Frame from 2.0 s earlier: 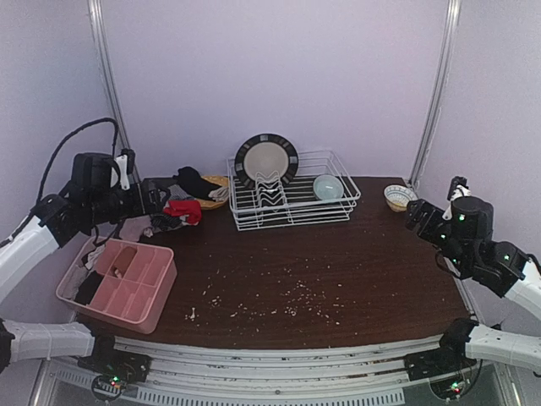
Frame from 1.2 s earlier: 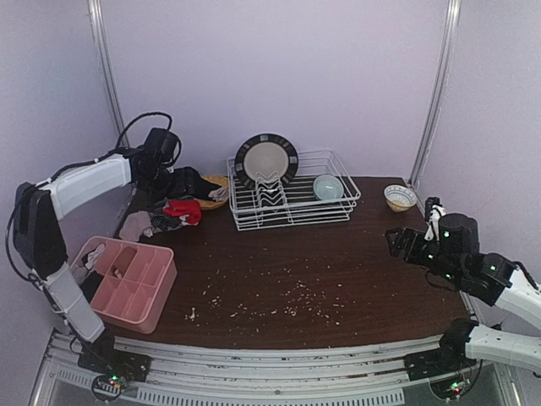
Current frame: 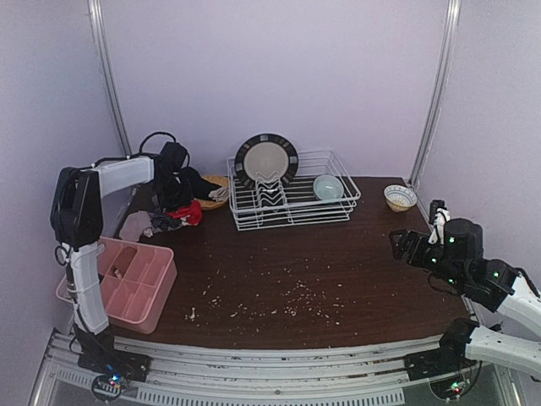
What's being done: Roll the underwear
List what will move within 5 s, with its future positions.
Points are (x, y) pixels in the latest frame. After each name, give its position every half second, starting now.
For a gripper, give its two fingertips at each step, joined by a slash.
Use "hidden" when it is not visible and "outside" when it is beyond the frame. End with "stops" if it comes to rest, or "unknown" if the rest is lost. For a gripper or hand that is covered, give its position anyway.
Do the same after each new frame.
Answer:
red underwear with white trim: (183, 211) (185, 213) (189, 175) (319, 273) (355, 303) (355, 304) (355, 304) (347, 307) (329, 313) (327, 309) (327, 302)
left gripper: (188, 204)/(176, 209) (183, 210)/(176, 211) (191, 140)/(188, 145) (279, 237)/(269, 244) (252, 281)/(244, 291) (229, 291)/(222, 302) (231, 300)/(221, 311) (230, 300)/(221, 311) (226, 299)/(217, 308) (259, 301)/(251, 309) (274, 292)/(268, 298)
right gripper: (391, 233)/(396, 257) (391, 233)/(396, 257) (397, 228)/(402, 253) (406, 221)/(414, 247) (352, 275)/(372, 294) (297, 329)/(309, 342) (293, 344)/(303, 354) (288, 326)/(299, 338) (272, 283)/(287, 299) (327, 254)/(335, 266) (349, 259)/(354, 269)

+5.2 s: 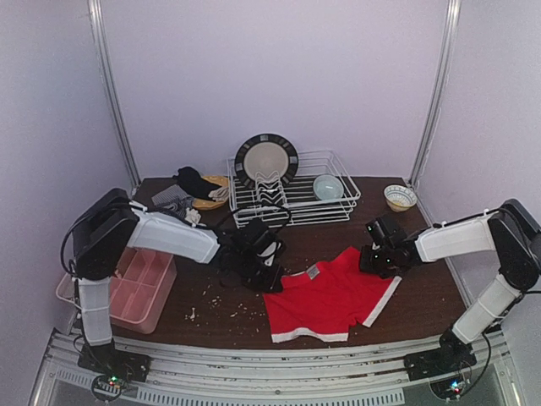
red underwear with white trim: (326, 298) (320, 290) (320, 290) (320, 290) (320, 290) (320, 290) (318, 293) (313, 299) (312, 301) stops
left gripper: (281, 287)/(276, 292) (266, 271)/(259, 279) (239, 283)/(230, 292) (223, 284)/(215, 294) (212, 280)/(203, 290) (201, 278)/(193, 288) (204, 281)/(196, 291) (214, 288)/(205, 298) (238, 296)/(230, 305) (256, 290)/(248, 300) (260, 283)/(252, 292)
right gripper: (360, 261)/(364, 271) (331, 262)/(339, 274) (283, 293)/(292, 308) (263, 305)/(272, 318) (250, 308)/(259, 321) (239, 312)/(248, 323) (243, 314)/(251, 326) (252, 317)/(259, 329) (271, 317)/(279, 329) (290, 313)/(298, 325) (297, 309)/(308, 325)

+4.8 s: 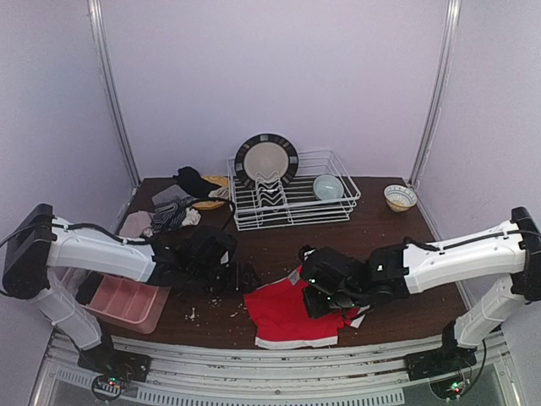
red underwear with white trim: (309, 301) (309, 301) (309, 301) (312, 301) (317, 302) (318, 304) (297, 325) (310, 316) (314, 313) (314, 310) (317, 308)
left gripper: (260, 281)/(253, 291) (256, 286)/(248, 294) (234, 287)/(227, 297) (231, 292)/(224, 301) (262, 296)/(256, 306) (255, 297)/(248, 306) (222, 276)/(214, 287) (241, 285)/(233, 296) (262, 284)/(255, 296) (264, 287)/(257, 299) (275, 289)/(267, 299)
right gripper: (306, 305)/(312, 318) (280, 318)/(297, 337) (252, 346)/(261, 357) (261, 347)/(268, 357) (277, 344)/(285, 355) (281, 338)/(290, 349) (259, 327)/(280, 346) (320, 303)/(333, 319) (334, 288)/(344, 303) (328, 281)/(338, 296) (329, 289)/(342, 305)

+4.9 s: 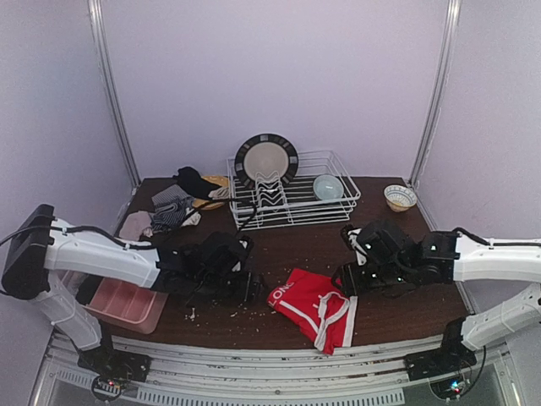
red underwear with white trim: (317, 308) (317, 308) (317, 307) (316, 306) (318, 305) (319, 305) (319, 305) (320, 300) (315, 298) (304, 296) (309, 305)
left gripper: (268, 288)/(261, 299) (299, 289)/(286, 299) (296, 292)/(285, 301) (293, 294)/(283, 304) (296, 294)/(284, 303) (296, 293)/(284, 303) (297, 293)/(284, 303) (295, 293)/(283, 302) (293, 292)/(282, 300) (284, 290)/(274, 300) (276, 293)/(268, 303)
right gripper: (332, 280)/(347, 296) (319, 319)/(326, 331) (311, 328)/(318, 339) (303, 337)/(310, 347) (321, 339)/(331, 347) (349, 325)/(356, 336) (324, 307)/(331, 318) (343, 292)/(348, 304) (340, 277)/(346, 292) (318, 270)/(325, 282) (334, 292)/(340, 305)

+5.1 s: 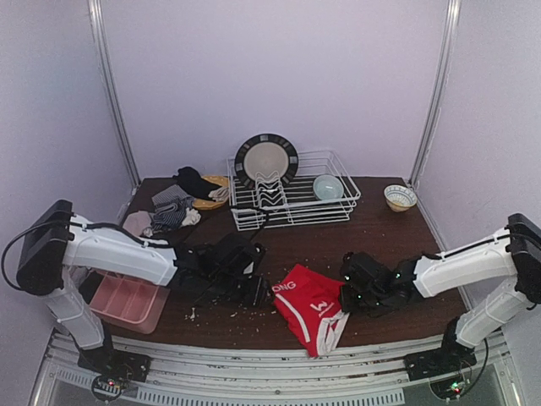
red underwear with white trim: (311, 308) (310, 311) (311, 300) (315, 294) (315, 294) (315, 295) (314, 295) (314, 295) (315, 295) (315, 292) (317, 290)
left gripper: (274, 293)/(266, 304) (287, 305)/(278, 314) (290, 279)/(285, 287) (300, 272)/(294, 278) (301, 287)/(294, 294) (303, 302)/(293, 310) (303, 309)/(293, 317) (303, 308)/(293, 316) (304, 306)/(293, 316) (306, 302)/(293, 312) (315, 302)/(300, 313)
right gripper: (340, 299)/(345, 312) (339, 299)/(348, 317) (346, 300)/(351, 313) (340, 292)/(350, 306) (335, 287)/(346, 299) (329, 283)/(342, 293) (326, 278)/(339, 287) (326, 270)/(339, 280) (327, 275)/(337, 282) (326, 257)/(335, 265) (339, 257)/(343, 267)

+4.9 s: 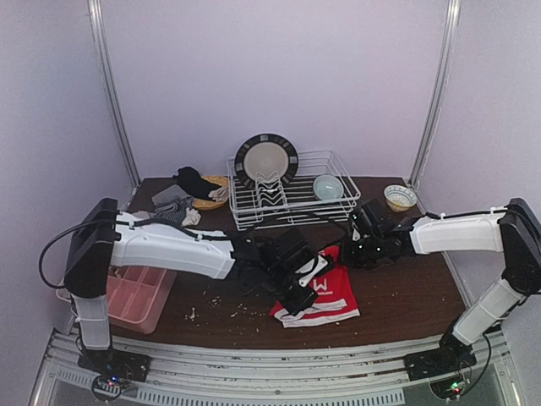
red underwear with white trim: (317, 290) (316, 292) (317, 290) (317, 290) (322, 291) (334, 297) (335, 298) (335, 298) (335, 298) (333, 298) (329, 298)
left gripper: (316, 302)/(301, 313) (308, 304)/(293, 315) (296, 309)/(282, 320) (294, 308)/(279, 320) (291, 307)/(277, 318) (290, 307)/(276, 318) (310, 284)/(299, 293) (318, 276)/(309, 284) (318, 276)/(309, 285) (314, 282)/(305, 290) (310, 290)/(299, 297)
right gripper: (339, 256)/(343, 266) (336, 265)/(345, 274) (339, 300)/(349, 308) (341, 304)/(350, 311) (351, 301)/(360, 310) (361, 301)/(371, 311) (352, 287)/(358, 297) (345, 285)/(353, 296) (355, 301)/(361, 312) (358, 305)/(365, 316) (354, 301)/(364, 311)

